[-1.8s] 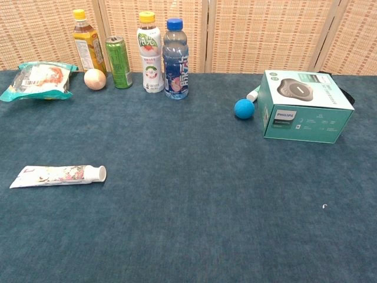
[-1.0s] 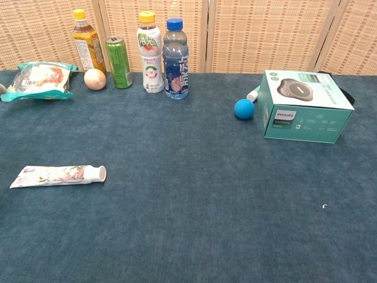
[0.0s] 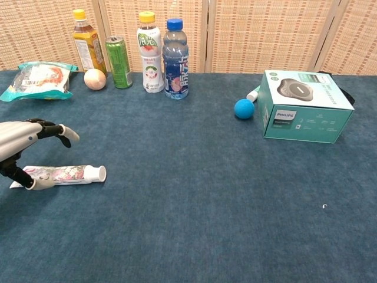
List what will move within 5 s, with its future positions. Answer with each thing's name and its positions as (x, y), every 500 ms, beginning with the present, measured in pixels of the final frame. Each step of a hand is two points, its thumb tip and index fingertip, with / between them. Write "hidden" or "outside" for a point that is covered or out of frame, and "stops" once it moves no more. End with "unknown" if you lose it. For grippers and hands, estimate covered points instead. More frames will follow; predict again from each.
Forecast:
white floral toothpaste tube: (59, 176) (58, 168) (61, 165) (63, 163) (62, 161) (69, 141) (92, 98) (114, 68) (122, 62) (127, 62) (132, 67)
left robot hand: (54, 183)/(78, 139) (51, 175)/(68, 140) (55, 173)/(70, 148) (58, 171)/(70, 155) (59, 168)/(68, 153) (65, 148)/(72, 131) (84, 107)/(89, 86) (104, 81)/(109, 56) (111, 75)/(117, 50) (116, 75)/(122, 49) (122, 79)/(128, 54)
right robot hand: outside outside outside outside outside outside outside (274, 52)/(244, 0) (234, 49)/(200, 0) (192, 47)/(155, 4) (181, 50)/(154, 19)

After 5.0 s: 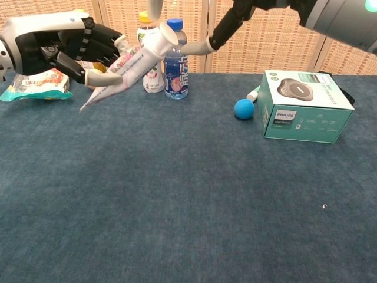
white floral toothpaste tube: (132, 67) (133, 71) (136, 72) (135, 71) (133, 67) (125, 56) (116, 49) (108, 60) (100, 81) (88, 117) (87, 142)
left robot hand: (122, 79)/(128, 54) (124, 83)/(129, 57) (127, 85)/(132, 59) (126, 84)/(131, 59) (124, 80)/(128, 56) (114, 63)/(118, 43) (105, 52)/(109, 35) (99, 63)/(103, 46) (94, 83)/(97, 67) (86, 120)/(90, 107) (66, 131)/(82, 113)
right robot hand: (181, 50)/(154, 19) (176, 54)/(154, 27) (171, 54)/(156, 33) (167, 47)/(160, 28) (165, 42)/(160, 23) (168, 39)/(162, 18) (169, 38)/(165, 23) (189, 19)/(177, 12) (209, 0)/(188, 0) outside (331, 8)/(312, 0)

